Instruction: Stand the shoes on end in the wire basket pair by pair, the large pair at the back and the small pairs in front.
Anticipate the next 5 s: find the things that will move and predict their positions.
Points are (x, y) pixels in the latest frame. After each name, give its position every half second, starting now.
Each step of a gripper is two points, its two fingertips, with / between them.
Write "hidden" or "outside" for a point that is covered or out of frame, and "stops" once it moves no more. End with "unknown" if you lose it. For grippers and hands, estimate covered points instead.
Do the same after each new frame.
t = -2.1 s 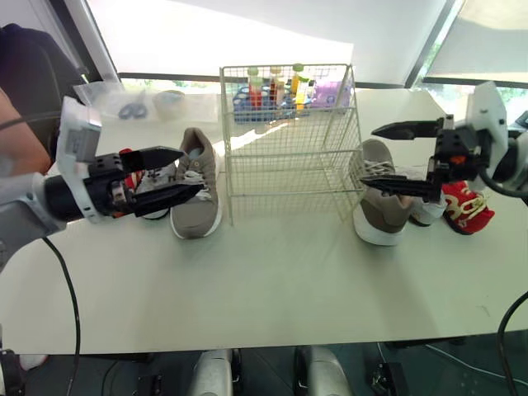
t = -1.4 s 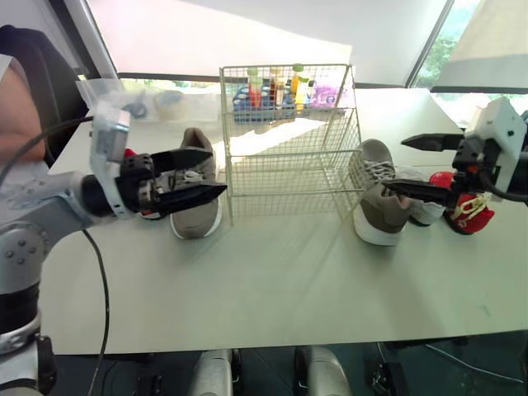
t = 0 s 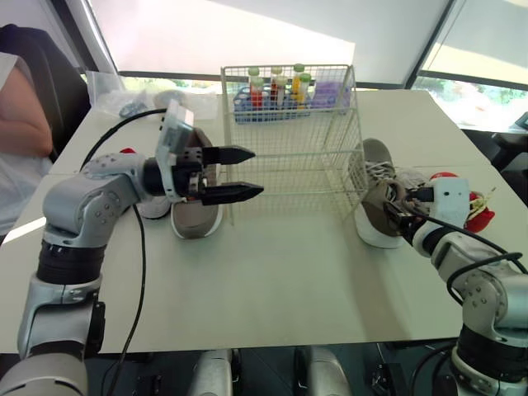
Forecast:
large grey sneaker: (380, 195) (400, 114) (397, 60) (312, 100) (285, 103) (280, 115) (294, 88) (310, 46) (318, 48) (314, 47) (321, 26)
left gripper: (256, 154)/(264, 189) (254, 127)/(264, 156) (248, 100)/(258, 124) (222, 83)/(231, 100) (212, 81)/(221, 100) (215, 81)/(224, 96) (216, 67)/(223, 75) (216, 44)/(221, 44) (226, 49)/(230, 51) (224, 49)/(228, 51) (211, 73)/(220, 78)
right gripper: (396, 195)/(384, 205) (438, 119)/(425, 129) (453, 67)/(441, 78) (374, 101)/(368, 118) (351, 103)/(345, 120) (357, 85)/(339, 129) (360, 68)/(339, 108) (342, 77)/(330, 80) (335, 57)/(327, 50) (346, 32)/(341, 22) outside

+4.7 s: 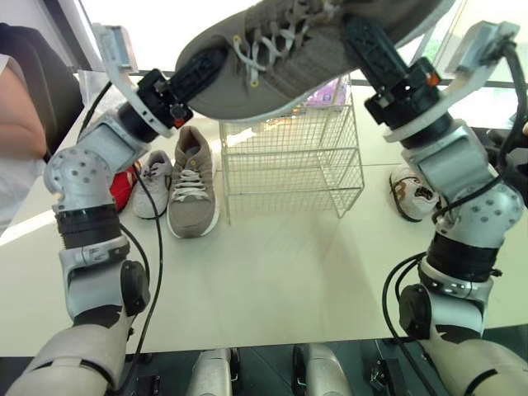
large grey sneaker: (312, 45) (328, 13) (328, 21) (319, 56) (322, 65) (321, 73) (318, 85) (320, 87) (326, 87) stops
left gripper: (222, 48)/(226, 49) (203, 90)/(215, 97) (195, 106)/(212, 118) (195, 105)/(214, 121) (201, 107)/(221, 124) (207, 108)/(226, 126) (210, 109)/(229, 127) (144, 98)/(175, 110) (186, 148)/(195, 144) stops
right gripper: (349, 27)/(345, 17) outside outside (330, 37)/(310, 80) (338, 37)/(319, 76) (347, 45)/(325, 76) (355, 59)/(329, 84) (352, 52)/(327, 96) (326, 62)/(300, 111) (322, 64)/(295, 112) (318, 66)/(290, 113)

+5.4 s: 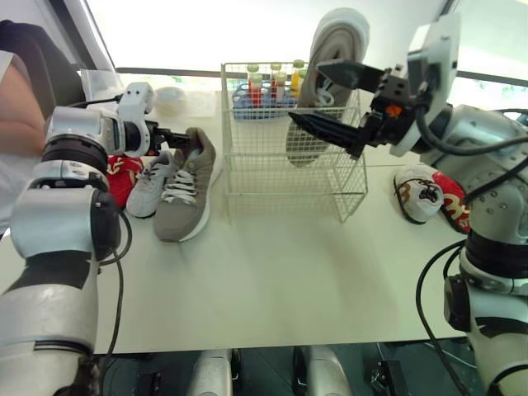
large grey sneaker: (187, 186) (185, 188) (184, 188) (185, 188) (188, 160) (207, 73) (251, 13) (261, 37) (258, 69) (255, 84) (253, 85)
left gripper: (185, 144)/(191, 138) (187, 157)/(197, 160) (187, 163)/(199, 168) (186, 165)/(199, 171) (179, 144)/(186, 145) (173, 97)/(182, 92) outside (224, 16)/(253, 24) (227, 55)/(262, 75) (221, 81)/(253, 106) (231, 102)/(257, 130)
right gripper: (315, 67)/(287, 113) (314, 68)/(286, 114) (314, 69)/(287, 115) (314, 69)/(287, 115) (314, 69)/(288, 114) (315, 67)/(288, 112) (321, 63)/(291, 108) (334, 65)/(300, 110) (349, 75)/(314, 118) (407, 120)/(368, 146) (428, 162)/(398, 179)

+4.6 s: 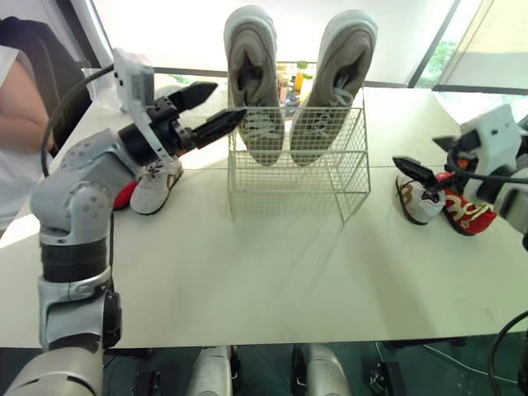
large grey sneaker: (333, 87) (332, 87) (331, 87) (331, 87) (333, 87) (334, 87) (331, 87) (331, 87) (331, 86) (327, 85) (323, 83)
large grey sneaker: (255, 85) (253, 86) (252, 86) (252, 86) (253, 85) (253, 84) (252, 85) (251, 85) (251, 85) (247, 84) (241, 83)
small white sneaker: (420, 195) (419, 195) (415, 193) (398, 83) (327, 77) (280, 115) (278, 90) (278, 76) (293, 76) (326, 93) (331, 129)
small white sneaker: (156, 181) (155, 182) (154, 182) (154, 182) (155, 182) (155, 181) (154, 182) (153, 182) (152, 183) (149, 184) (146, 185)
small red sneaker: (464, 203) (463, 202) (462, 202) (462, 202) (463, 203) (463, 203) (462, 202) (462, 202) (461, 201) (458, 199) (455, 197)
left gripper: (218, 84)/(247, 111) (236, 108)/(261, 137) (245, 122)/(268, 150) (240, 101)/(258, 118) (239, 85)/(252, 92) (241, 87)/(253, 92) (239, 72)/(248, 73) (239, 63)/(246, 61) (233, 86)/(243, 89) (218, 136)/(237, 154) (209, 153)/(228, 176)
right gripper: (432, 139)/(392, 158) (427, 170)/(400, 186) (424, 188)/(410, 203) (406, 88)/(390, 106) (355, 82)/(337, 107) (321, 99)/(305, 146) (333, 113)/(315, 143) (315, 92)/(301, 98) (309, 67)/(299, 67) (339, 77)/(328, 86) (337, 108)/(329, 133)

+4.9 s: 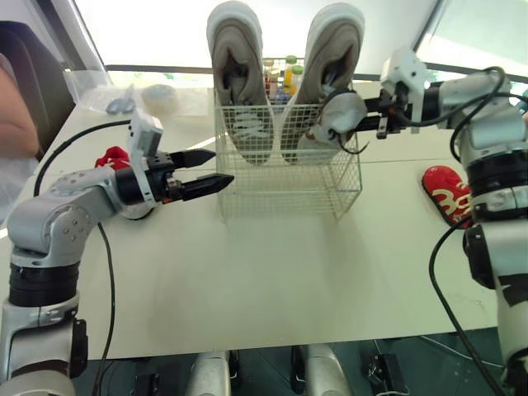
large grey sneaker: (323, 83) (325, 84) (327, 85) (329, 85) (332, 86) (334, 87) stops
large grey sneaker: (241, 82) (243, 83) (246, 83) (248, 83) (251, 84) (253, 84) (253, 84) (256, 86) stops
small white sneaker: (332, 128) (329, 133) (326, 137) (325, 140) (327, 140) (328, 140) (328, 140) (331, 142) stops
small white sneaker: (145, 186) (147, 185) (149, 184) (152, 183) (155, 184) (159, 184) (191, 78) (243, 71) (252, 92) (256, 110) (258, 133)
small red sneaker: (455, 197) (456, 198) (458, 199) (460, 200) (462, 202) stops
left gripper: (216, 153)/(234, 177) (181, 152)/(204, 170) (146, 150)/(174, 163) (132, 152)/(160, 160) (149, 159)/(171, 162) (166, 167)/(182, 163) (176, 37)/(196, 30) (213, 48)/(246, 40) (231, 64)/(252, 71) (234, 91)/(254, 97) (228, 112)/(254, 123)
right gripper: (340, 106)/(332, 128) (327, 117)/(316, 153) (314, 128)/(301, 177) (306, 133)/(291, 190) (306, 130)/(288, 185) (306, 127)/(285, 180) (309, 150)/(290, 198) (312, 167)/(294, 210) (310, 169)/(290, 211) (314, 168)/(293, 211) (314, 167)/(293, 211)

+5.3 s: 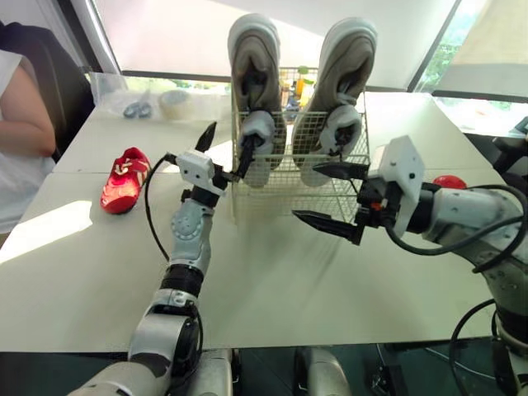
large grey sneaker: (335, 93) (335, 92) (334, 91) (328, 90) (325, 90) stops
large grey sneaker: (257, 91) (256, 89) (255, 89) (250, 89) (248, 90) (245, 90) stops
small white sneaker: (331, 146) (331, 144) (330, 144) (326, 144) (324, 144) stops
small white sneaker: (257, 149) (256, 149) (255, 149) (250, 150) (249, 150) stops
small red sneaker: (465, 206) (465, 206) (464, 206) (460, 203) (457, 199) (452, 183) (357, 159) (280, 140) (280, 137) stops
left gripper: (216, 121)/(252, 139) (210, 139)/(238, 158) (244, 182)/(257, 211) (258, 195)/(273, 224) (258, 192)/(275, 221) (254, 184)/(271, 213) (245, 160)/(260, 184) (238, 140)/(251, 158) (237, 137)/(249, 149) (237, 134)/(247, 139) (237, 132)/(246, 134)
right gripper: (312, 167)/(291, 212) (350, 142)/(322, 179) (483, 161)/(439, 172) (501, 189)/(463, 206) (489, 189)/(456, 205) (474, 183)/(458, 193) (394, 157)/(378, 174) (329, 138)/(313, 160) (324, 147)/(310, 168) (320, 157)/(307, 175) (317, 163)/(305, 180)

